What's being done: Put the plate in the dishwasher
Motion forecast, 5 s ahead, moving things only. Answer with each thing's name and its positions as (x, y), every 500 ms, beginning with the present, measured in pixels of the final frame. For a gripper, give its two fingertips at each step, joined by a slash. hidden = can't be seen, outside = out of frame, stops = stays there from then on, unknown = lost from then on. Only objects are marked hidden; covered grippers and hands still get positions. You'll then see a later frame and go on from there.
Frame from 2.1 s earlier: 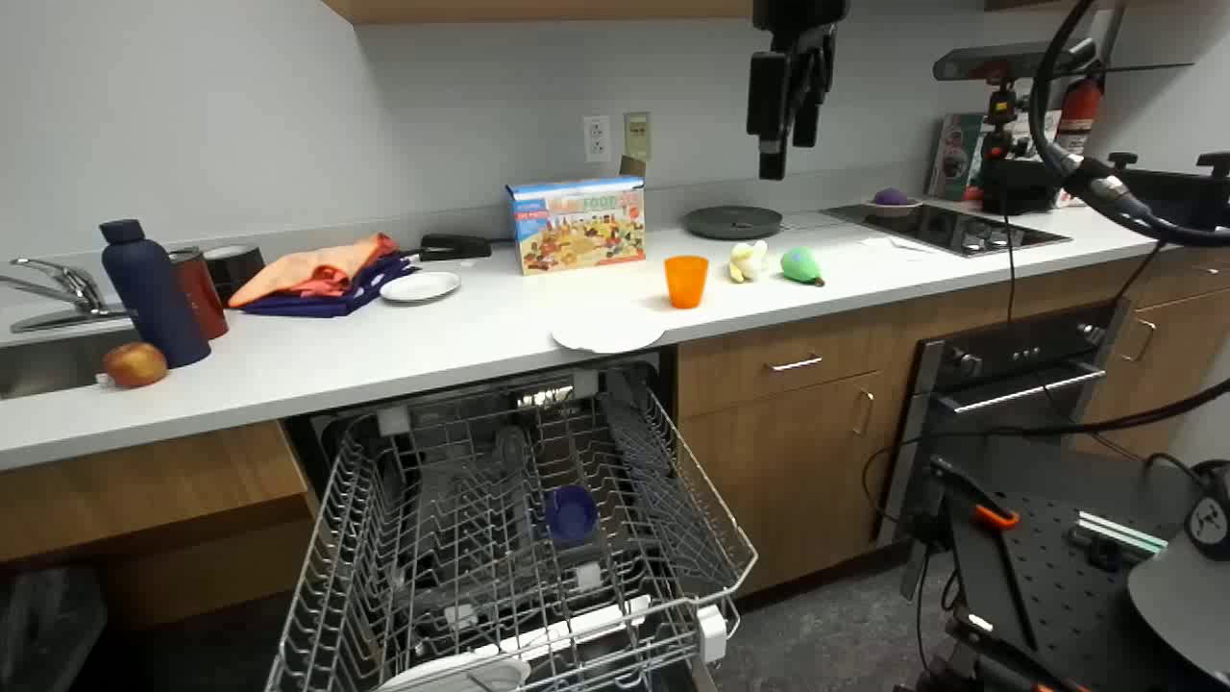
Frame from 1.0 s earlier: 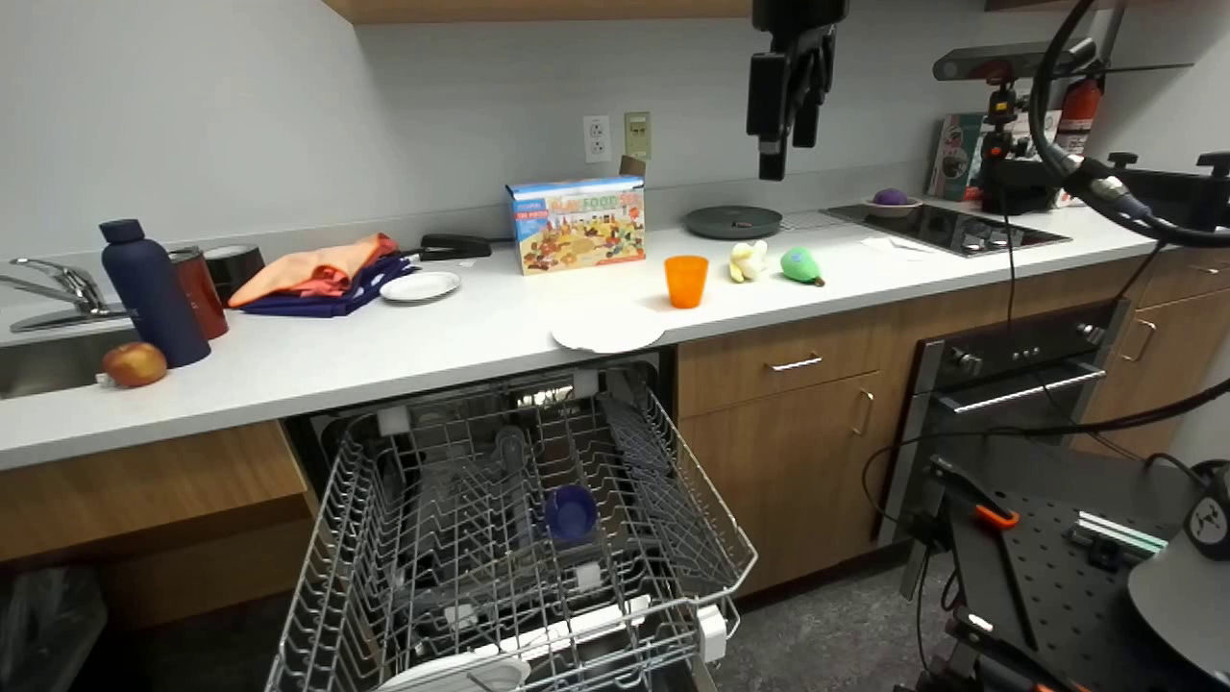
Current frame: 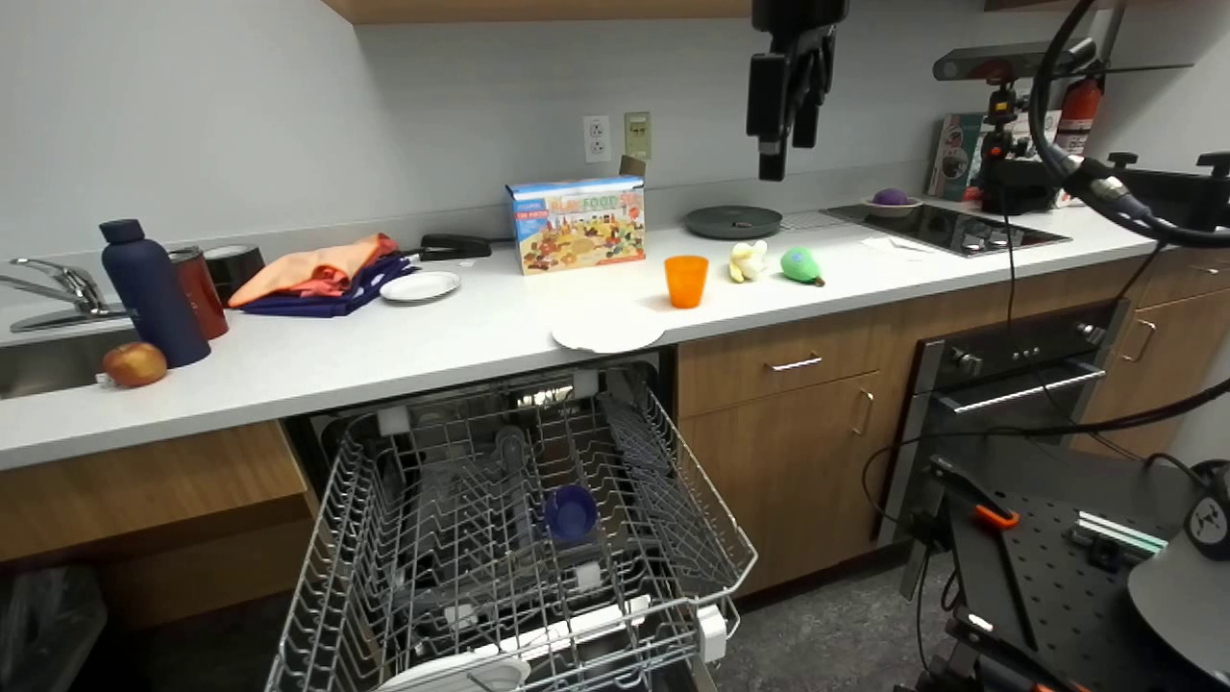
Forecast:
gripper: (802, 143)/(772, 175) (801, 142)/(772, 174) (798, 140)/(765, 172) (798, 140)/(765, 172) (798, 140)/(765, 172) (801, 141)/(769, 174) (765, 163)/(732, 196) (710, 205)/(676, 244) (667, 241)/(643, 291) (641, 261)/(617, 312) (643, 262)/(619, 313)

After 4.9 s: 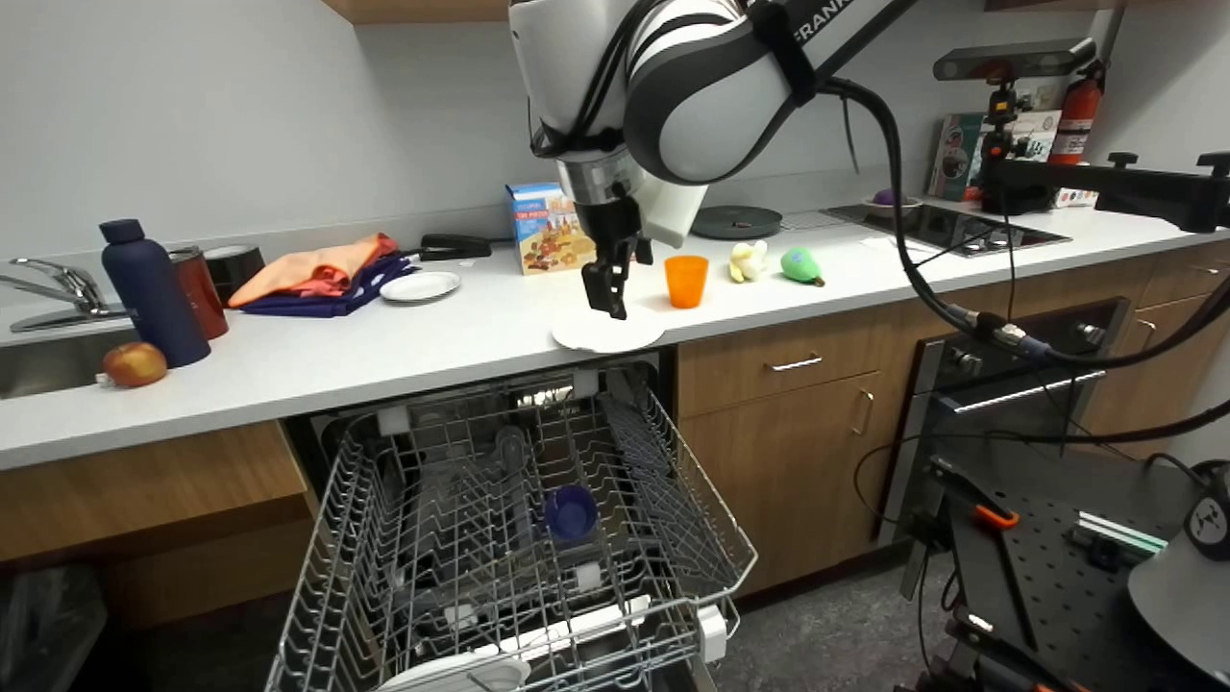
gripper: (643, 261)/(618, 312) (641, 277)/(617, 328) (620, 287)/(598, 340) (639, 284)/(620, 336) (636, 297)/(616, 349) (599, 286)/(574, 338) (601, 300)/(582, 354) (624, 279)/(607, 331) (628, 291)/(609, 343) (617, 295)/(594, 346) (609, 292)/(583, 343)

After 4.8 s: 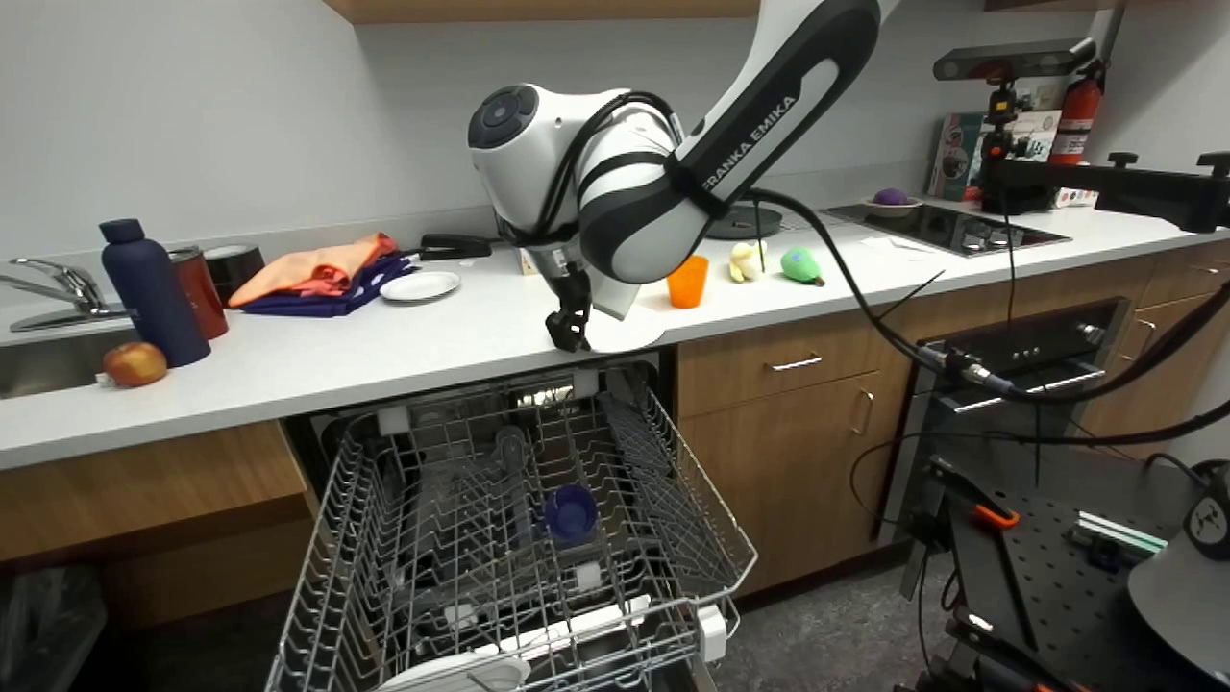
white plate: (607, 327) (607, 327) hidden hidden hidden hidden hidden (574, 351) (579, 385) (597, 415) (589, 438)
gripper: (608, 292)/(583, 342) (611, 296)/(586, 347) (614, 314)/(593, 365) (605, 319)/(587, 370) (595, 336)/(586, 362) (577, 346)/(576, 349) (554, 343)/(553, 345) (546, 355)/(545, 357) (557, 388)/(557, 390) (612, 411)/(613, 413) (579, 460)/(579, 461)

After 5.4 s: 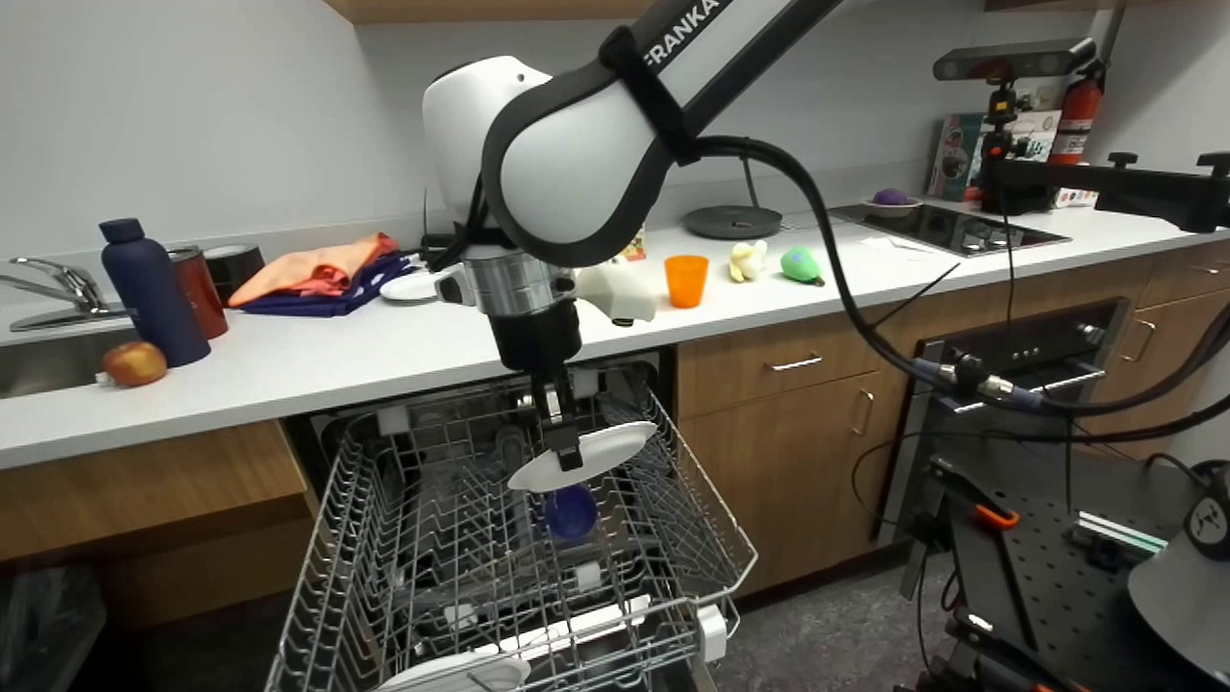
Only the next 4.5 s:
white plate: (582, 456) (584, 459) (584, 464) (570, 464) (564, 463) (561, 463) (557, 463) (566, 512) (575, 561) (580, 594)
gripper: (572, 460)/(572, 462) (574, 462)/(574, 464) (572, 468)/(573, 470) (561, 467)/(561, 469) (542, 466)/(542, 468) (542, 466)/(542, 468) (542, 466)/(542, 468) (542, 457)/(541, 482) (523, 434)/(517, 486) unknown

